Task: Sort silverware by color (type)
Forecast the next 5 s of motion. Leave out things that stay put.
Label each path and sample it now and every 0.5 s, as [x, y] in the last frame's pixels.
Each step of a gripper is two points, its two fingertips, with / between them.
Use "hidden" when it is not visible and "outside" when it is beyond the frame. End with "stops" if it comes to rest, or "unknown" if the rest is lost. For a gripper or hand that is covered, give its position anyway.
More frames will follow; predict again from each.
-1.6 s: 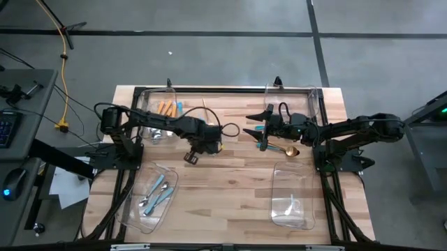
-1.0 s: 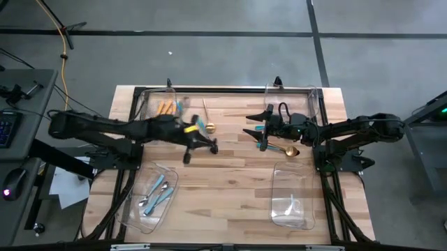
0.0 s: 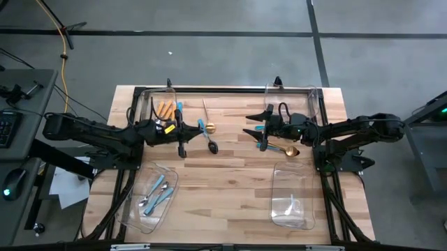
blue-handled silver spoon: [204, 132] [185, 158] [166, 184] [158, 201] hidden hidden hidden hidden [154, 198] stops
robot's left gripper: [204, 130]/[204, 130] [204, 143]/[204, 143] [180, 174]/[180, 174] [151, 192]/[151, 192] [152, 199]/[152, 199] [154, 195]/[155, 197] [151, 196]/[154, 200] [153, 196]/[155, 201] [175, 164]/[175, 170] [194, 167]/[194, 170] [203, 151]/[202, 152]

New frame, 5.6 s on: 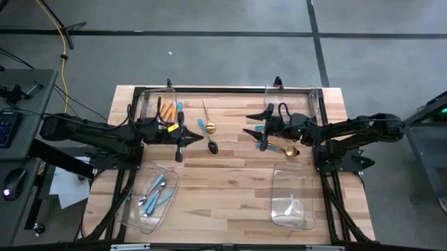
robot's right gripper: [243, 128]/[245, 117] [243, 129]/[245, 118] [243, 131]/[245, 120] [256, 135]/[260, 125] [269, 144]/[270, 134] [270, 140]/[271, 132] [272, 138]/[273, 132] [272, 138]/[273, 133] [273, 137]/[273, 136] [274, 134]/[274, 134] [258, 136]/[258, 136]

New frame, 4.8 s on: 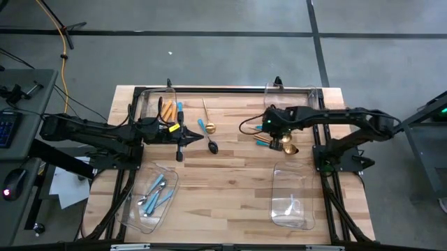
gold spoon: [274, 135] [263, 134] [252, 133] [242, 132] [242, 132] [248, 116] [258, 100] [263, 95] hidden [290, 98] [289, 103]
robot's right gripper: [270, 134]/[270, 134] [245, 129]/[245, 129] [241, 127]/[241, 127] [240, 130]/[240, 130] [240, 130]/[240, 130] [244, 116]/[244, 116] [246, 108]/[246, 108] [274, 89]/[274, 89] [296, 90]/[296, 90] [291, 101]/[291, 101] [286, 106]/[286, 106]

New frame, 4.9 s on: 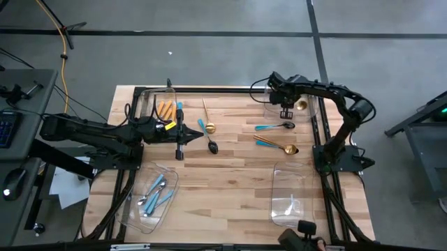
gold spoon: [289, 102] [287, 106] [287, 107] [286, 110] stops
robot's right gripper: [287, 105]/[287, 105] [285, 108]/[285, 108] [284, 108]/[284, 107] [284, 108]/[284, 107] [284, 110]/[285, 105] [283, 111]/[285, 103] [288, 109]/[290, 101] [279, 88]/[283, 79] [279, 77]/[284, 68] [256, 94]/[257, 85] [238, 124]/[236, 114]

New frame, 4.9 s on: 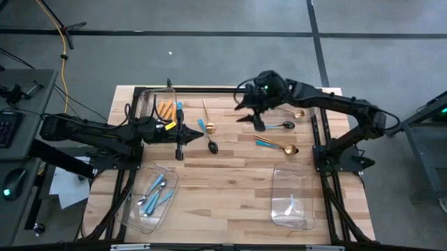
robot's right gripper: [238, 120]/[236, 111] [247, 132]/[246, 122] [253, 133]/[254, 124] [267, 140]/[269, 131] [269, 142]/[271, 134] [268, 141]/[270, 134] [266, 149]/[267, 144] [264, 142]/[265, 137] [266, 136]/[267, 131] [265, 138]/[266, 133] [266, 140]/[268, 135]

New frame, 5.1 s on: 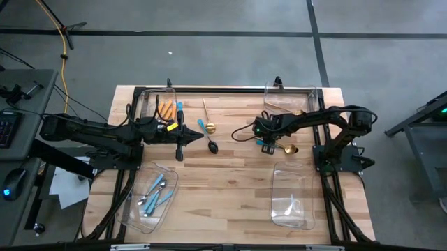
gold spoon: [279, 146] [279, 144] [278, 142] [271, 134] [255, 128] [249, 124] [249, 113] [249, 102] [271, 94] [289, 91] [293, 101]
robot's left gripper: [204, 135]/[204, 135] [204, 135]/[204, 135] [204, 135]/[204, 135] [204, 135]/[204, 136] [204, 128]/[204, 129] [215, 125]/[215, 126] [214, 120]/[214, 120] stops
robot's right gripper: [267, 140]/[267, 136] [267, 139]/[267, 139] [264, 138]/[264, 138] [258, 130]/[258, 130] [249, 119]/[249, 119] [243, 121]/[243, 121] [242, 122]/[242, 122] [245, 95]/[245, 95] [266, 70]/[266, 70] [283, 84]/[284, 84] [286, 94]/[286, 94]

